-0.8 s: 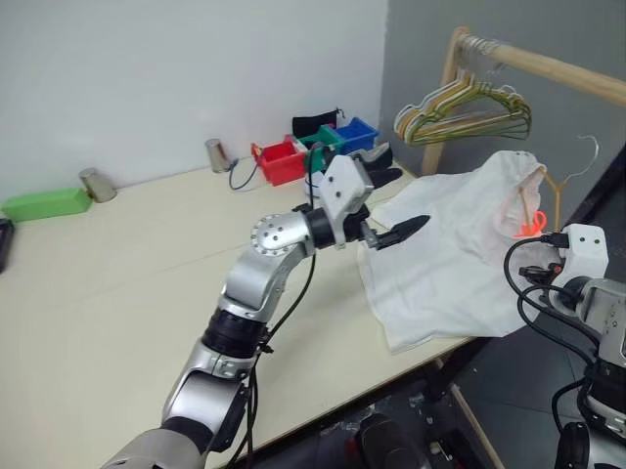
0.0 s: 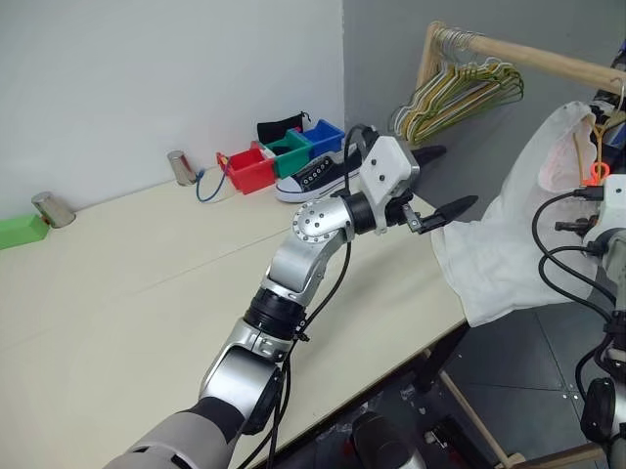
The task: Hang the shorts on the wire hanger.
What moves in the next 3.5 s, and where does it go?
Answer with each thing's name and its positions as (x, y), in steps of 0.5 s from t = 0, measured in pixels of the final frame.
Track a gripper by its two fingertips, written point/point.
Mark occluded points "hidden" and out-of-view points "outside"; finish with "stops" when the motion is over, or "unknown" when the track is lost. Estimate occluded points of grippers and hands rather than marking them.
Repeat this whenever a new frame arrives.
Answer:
white shorts: (528, 227) (538, 223) (546, 227) (530, 225) (536, 238) (528, 244) stops
orange wire hanger: (596, 149) (611, 145) (622, 149) (589, 151) (598, 172) (582, 176) stops
bunch of wire hangers: (457, 93) (413, 98) (458, 94) (417, 104) (449, 98) (415, 101) (434, 101) (418, 102)
left gripper: (447, 149)/(478, 197) (442, 148)/(474, 196) (440, 148)/(471, 196) (440, 147)/(472, 195) (437, 147)/(468, 196) (426, 152)/(458, 199) (423, 156)/(453, 203) (420, 162)/(450, 208)
right gripper: (587, 189)/(596, 187) (604, 178)/(612, 176) (615, 178)/(623, 176) (588, 177)/(600, 174) (586, 161)/(624, 159) (550, 199)/(601, 193) (542, 208)/(597, 202) (548, 210)/(602, 205)

